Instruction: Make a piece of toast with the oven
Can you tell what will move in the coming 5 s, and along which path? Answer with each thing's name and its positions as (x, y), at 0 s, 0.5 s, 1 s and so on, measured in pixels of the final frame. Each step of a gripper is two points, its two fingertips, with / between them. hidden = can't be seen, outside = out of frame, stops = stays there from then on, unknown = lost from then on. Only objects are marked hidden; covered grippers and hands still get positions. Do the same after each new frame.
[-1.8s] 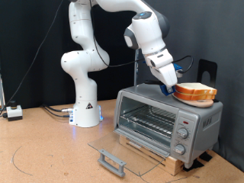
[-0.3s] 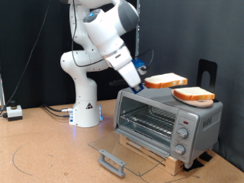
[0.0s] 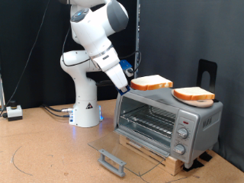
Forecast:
slice of bread: (151, 83) (141, 85) (117, 91) (111, 104) (111, 118) (124, 121) (135, 119) (145, 117) stops
black spatula with blue grip block: (125, 87) (115, 90) (89, 95) (84, 105) (86, 119) (100, 123) (113, 120) (126, 116) (117, 117) (102, 118) (100, 118)
gripper: (124, 90)/(121, 86) (113, 93)/(110, 90) (87, 98)/(85, 94) (82, 106)/(82, 101) (81, 125)/(80, 120) (97, 127)/(95, 122) (113, 122)/(109, 118) (124, 120)/(120, 116) (117, 121)/(112, 118) (98, 122)/(94, 118) (96, 122)/(91, 118)

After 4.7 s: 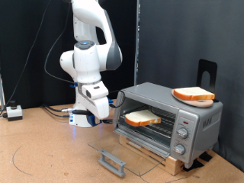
slice of bread: (143, 118) (146, 117) (148, 117) (152, 116) stops
black spatula with blue grip block: (96, 118) (102, 117) (108, 117) (110, 116) (104, 117) (104, 109) (107, 98) (112, 87) (119, 85) (133, 82) (146, 79)
gripper: (96, 122)/(92, 118) (96, 122)/(92, 117) (106, 121)/(102, 116) (114, 120)/(109, 115) (105, 120)/(102, 116) (90, 122)/(88, 117) (103, 106)/(100, 102) (111, 90)/(108, 87) (119, 88)/(114, 86) (135, 84)/(129, 82) (148, 81)/(142, 78)

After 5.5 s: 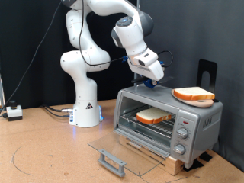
gripper: (153, 84)/(148, 82) (155, 85)/(146, 81) (157, 80)/(146, 76) (155, 73)/(144, 70) (143, 78)/(132, 74) (125, 79)/(116, 75) (107, 82)/(100, 78) (109, 84)/(109, 75) (104, 90)/(110, 77) (91, 100)/(102, 83) (80, 111)/(92, 94)

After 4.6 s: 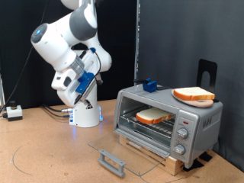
glass oven door with grey handle: (127, 153) (127, 153) (127, 153) (127, 153) (127, 153) (127, 153) (127, 153) (127, 151) (130, 142) (135, 131) (138, 127)
gripper: (88, 102)/(100, 85) (80, 111)/(92, 94) (83, 120)/(94, 101) (83, 128)/(94, 109) (80, 144)/(90, 125) (79, 154)/(90, 134) (83, 155)/(93, 137) (99, 147)/(106, 128) (104, 129)/(106, 109) (107, 116)/(108, 96) (113, 107)/(114, 87)

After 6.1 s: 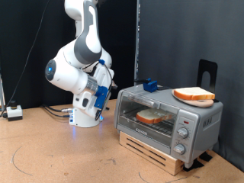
gripper: (108, 108)/(116, 89) (115, 104)/(120, 85) (127, 115)/(135, 95) (135, 110)/(141, 89) (138, 108)/(142, 87) (138, 122)/(143, 99) (138, 133)/(144, 110) (148, 148)/(153, 125) (157, 163)/(162, 140) (168, 168)/(171, 146) (177, 163)/(180, 141)

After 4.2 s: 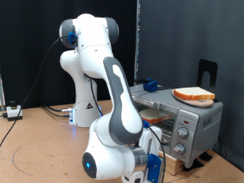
gripper: (161, 167)/(165, 145) (173, 166)/(176, 144) (177, 162)/(179, 140) (176, 158)/(178, 141) (177, 153)/(178, 145) (177, 153)/(178, 145) (177, 153)/(178, 145) (176, 160)/(179, 139) (176, 160)/(178, 139) (177, 155)/(178, 145) (177, 151)/(177, 148)

